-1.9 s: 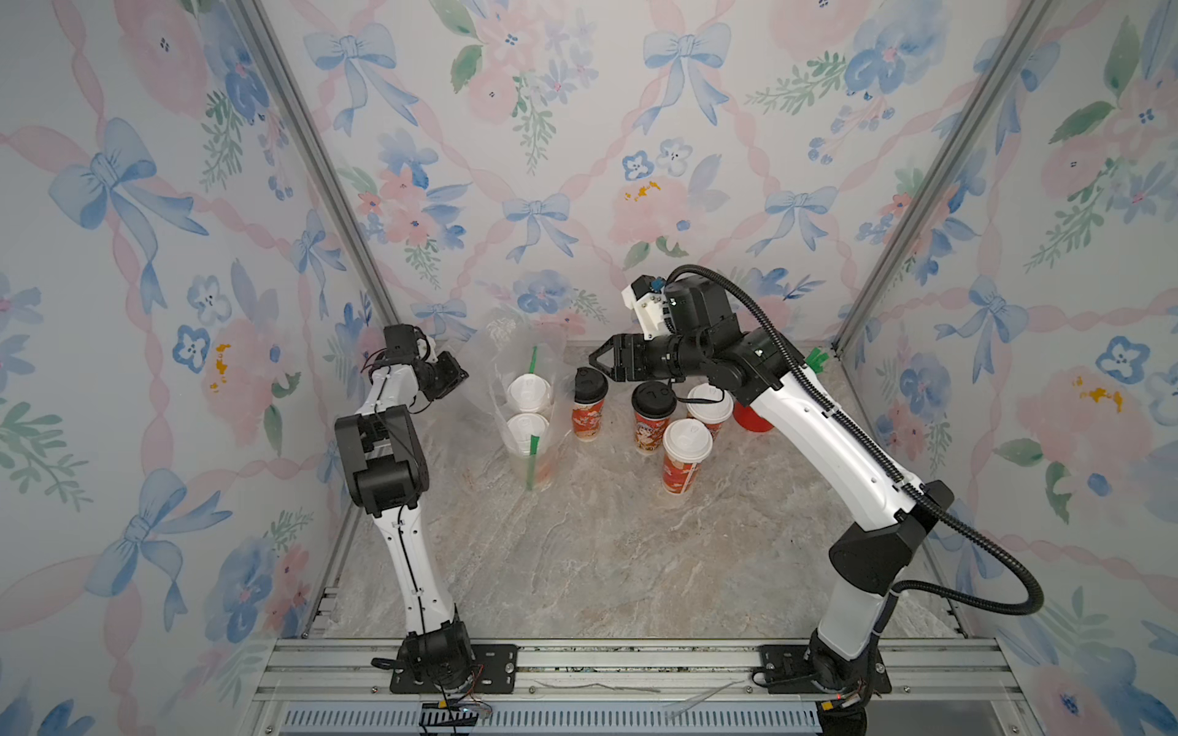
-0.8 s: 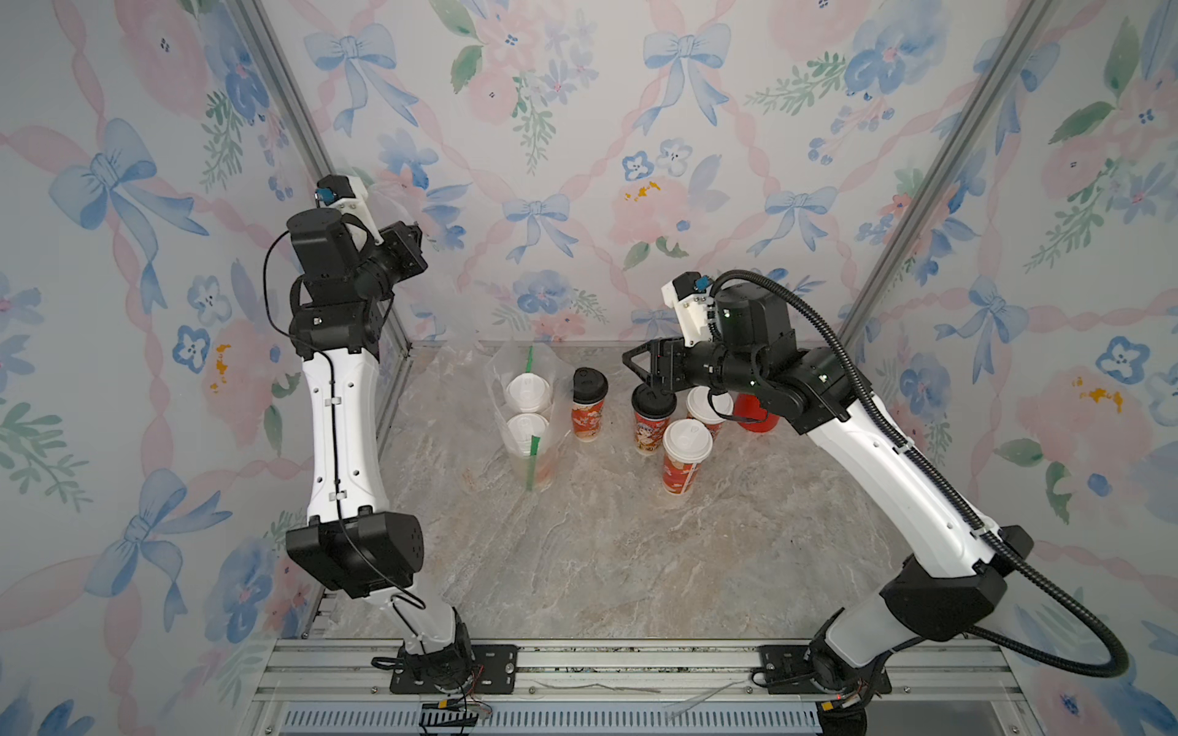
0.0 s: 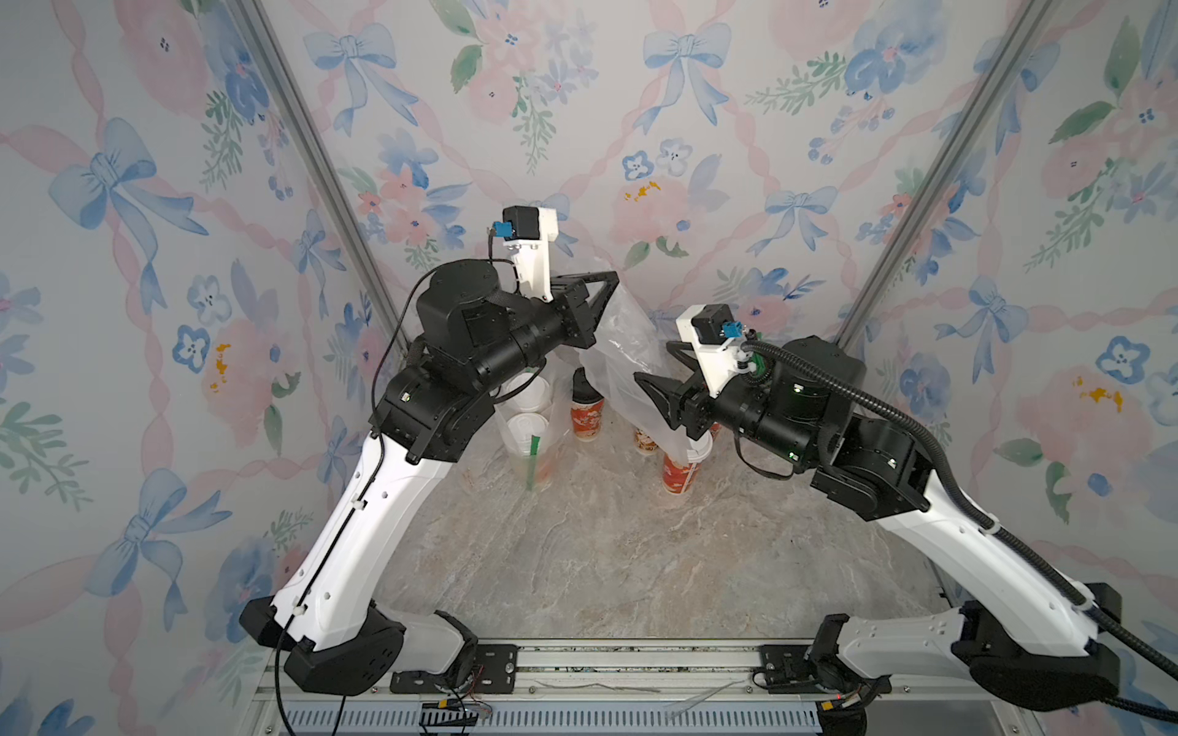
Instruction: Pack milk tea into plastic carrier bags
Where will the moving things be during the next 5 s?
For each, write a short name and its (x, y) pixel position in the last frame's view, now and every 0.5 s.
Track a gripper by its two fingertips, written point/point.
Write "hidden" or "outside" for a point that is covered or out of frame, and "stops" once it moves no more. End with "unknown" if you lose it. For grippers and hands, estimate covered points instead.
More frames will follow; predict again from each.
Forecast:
clear plastic carrier bag: (635, 372) (657, 383) (657, 388) (657, 390) (657, 390) (657, 395) (657, 401) (657, 405) (654, 407) (629, 427) (615, 458)
robot's left gripper: (616, 277)/(616, 277) (645, 302)/(645, 302) (648, 313)/(648, 313) (649, 316)/(649, 316) (649, 321)/(649, 321) (649, 325)/(649, 325) (649, 326)/(649, 326) (649, 326)/(649, 326) (632, 330)/(650, 330) (543, 349)/(575, 349) (576, 405)/(608, 405)
robot's right gripper: (635, 376)/(664, 348) (686, 407)/(719, 371) (674, 400)/(696, 383) (684, 394)/(703, 379) (673, 404)/(694, 385) (670, 410)/(686, 396) (677, 407)/(691, 395) (674, 402)/(688, 391) (669, 398)/(670, 397) (633, 413)/(634, 412) (615, 439)/(616, 438)

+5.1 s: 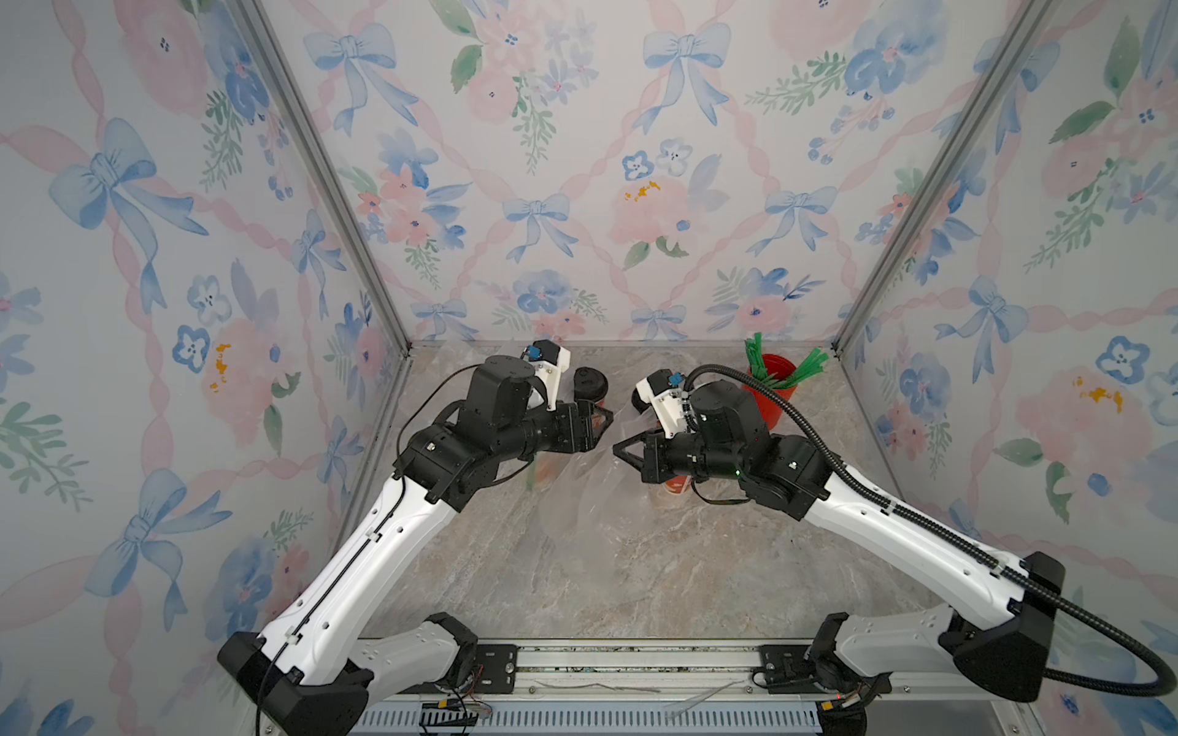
robot's left gripper: (581, 417)/(611, 417) (602, 454)/(630, 460) (609, 467)/(609, 467) (591, 468)/(591, 468) (600, 468)/(600, 468) (603, 471)/(603, 471) (595, 470)/(595, 470) (579, 475)/(579, 475) (581, 464)/(591, 465) (584, 454)/(584, 454) (580, 460)/(580, 460)
robot's right gripper: (615, 448)/(616, 448) (632, 464)/(633, 464) (667, 460)/(668, 460) (681, 464)/(682, 464) (621, 466)/(653, 462) (599, 455)/(628, 460) (624, 464)/(628, 464) (658, 462)/(661, 461) (638, 461)/(641, 460) (647, 455)/(649, 454) (645, 452)/(646, 452)

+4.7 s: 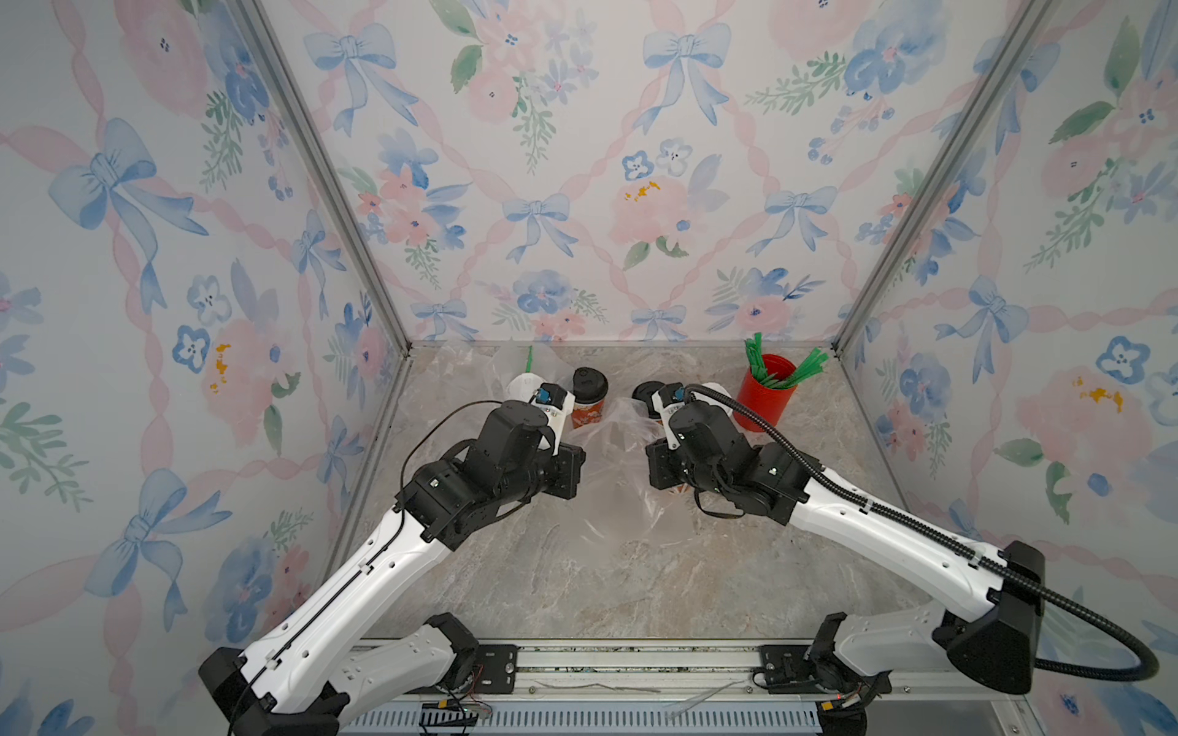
robot's left gripper: (585, 457)/(585, 457) (582, 462)/(582, 462) (585, 460)/(593, 460) (563, 471)/(586, 470) (570, 460)/(570, 460) (572, 462)/(572, 462) (572, 463)/(572, 463) (559, 460)/(578, 460) (571, 449)/(571, 449) stops
robot's right gripper: (646, 451)/(648, 450) (646, 453)/(647, 453) (635, 472)/(637, 472) (634, 472)/(639, 473) (627, 465)/(652, 468) (629, 477)/(654, 479) (643, 466)/(644, 466) (639, 472)/(651, 472) (652, 447)/(678, 446) (680, 434)/(718, 431) (669, 433)/(710, 428)

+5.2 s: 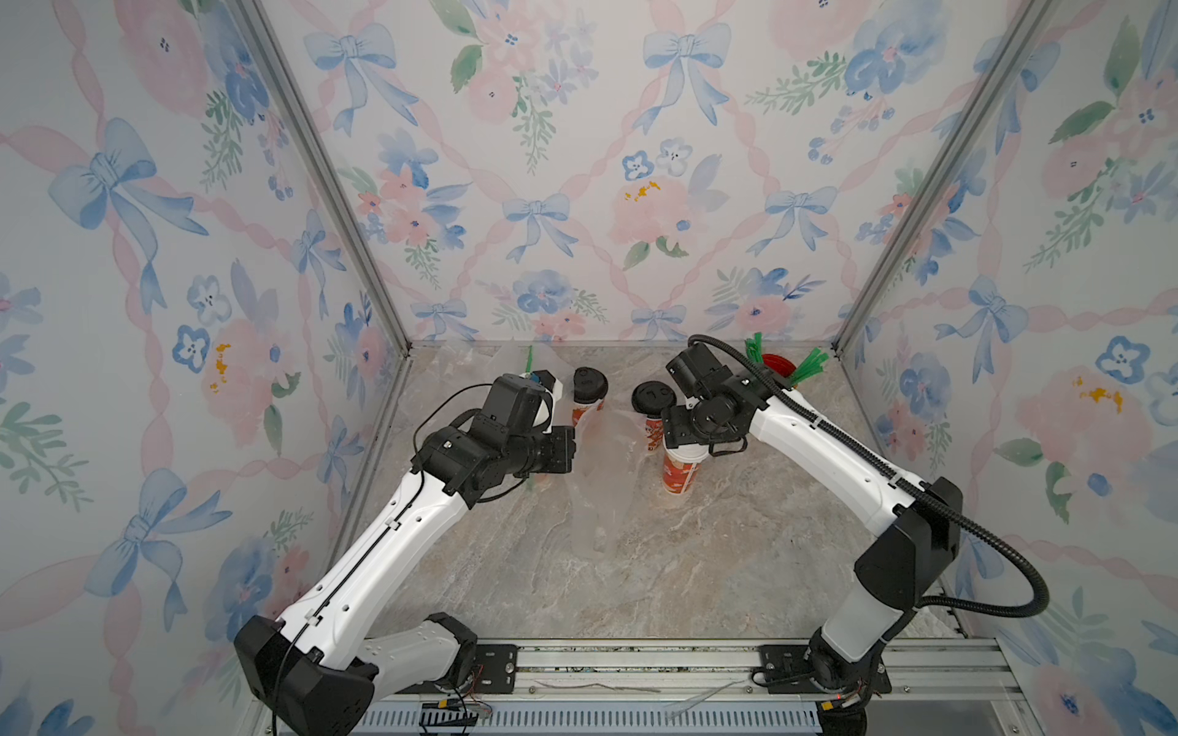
red milk tea cup with white lid: (683, 456) (683, 456) (681, 456) (679, 458) (678, 456) (685, 446) (681, 412) (654, 389) (636, 405) (618, 420) (602, 434)
robot's right gripper: (669, 436)/(709, 431) (666, 439)/(705, 434) (665, 436)/(705, 431) (663, 439)/(702, 434) (663, 437)/(698, 433) (676, 419)/(711, 415) (683, 383)/(721, 381) (660, 364)/(698, 359) (644, 362)/(682, 355) (614, 393)/(649, 385) (595, 409)/(628, 402)

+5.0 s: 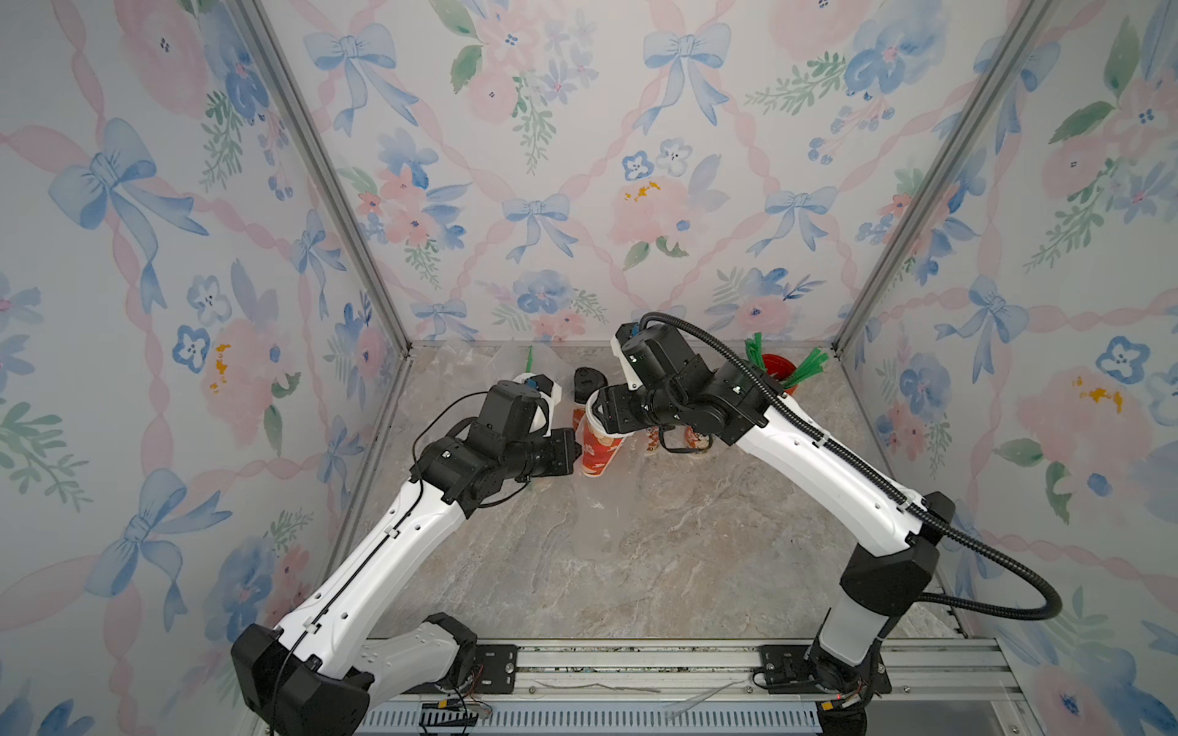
red milk tea cup with white lid: (705, 420) (705, 420) (705, 420) (705, 420) (705, 420) (705, 420) (705, 420) (705, 420) (705, 421) (705, 424) (681, 405)
robot's left gripper: (581, 450)/(581, 450) (579, 447)/(579, 447) (568, 442)/(568, 442) (565, 437)/(565, 437) (560, 424)/(571, 423) (556, 440)/(581, 438) (568, 464)/(580, 463) (570, 465)/(575, 465) (571, 465)/(575, 465) (572, 465)/(575, 465) (582, 468)/(583, 468)
robot's right gripper: (595, 409)/(629, 401) (591, 417)/(624, 409) (594, 433)/(625, 424) (583, 429)/(627, 418) (620, 390)/(663, 386) (680, 388)/(722, 388) (692, 391)/(734, 391) (691, 396)/(729, 395) (691, 397)/(727, 396) (696, 397)/(732, 394) (700, 375)/(739, 371)

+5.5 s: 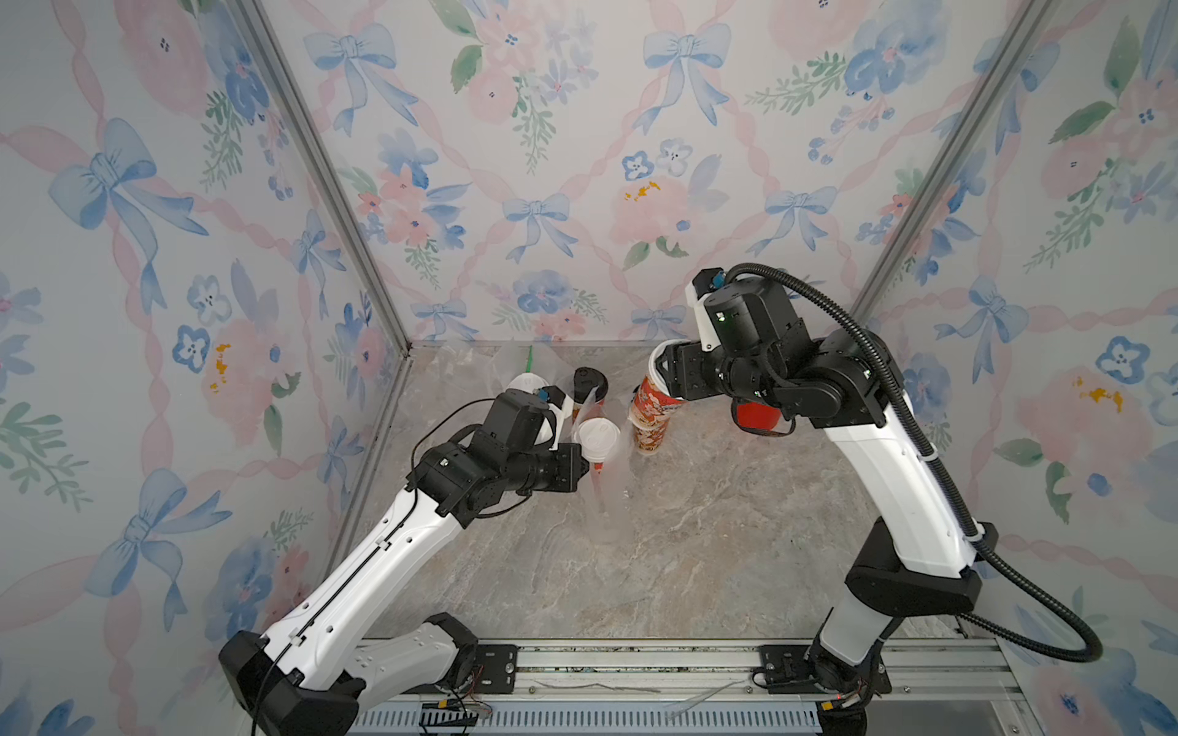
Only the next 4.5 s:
red milk tea cup with white lid: (657, 386) (626, 381) (609, 407) (623, 443) (617, 470) (609, 466) (602, 478) (604, 484) (601, 489) (600, 493)
robot's right gripper: (660, 363)/(701, 355) (631, 360)/(670, 352) (605, 382)/(642, 372) (613, 413)/(649, 401) (601, 444)/(636, 429) (597, 435)/(632, 423) (593, 449)/(628, 439) (588, 462)/(623, 450) (588, 486)/(621, 472) (579, 478)/(623, 462)

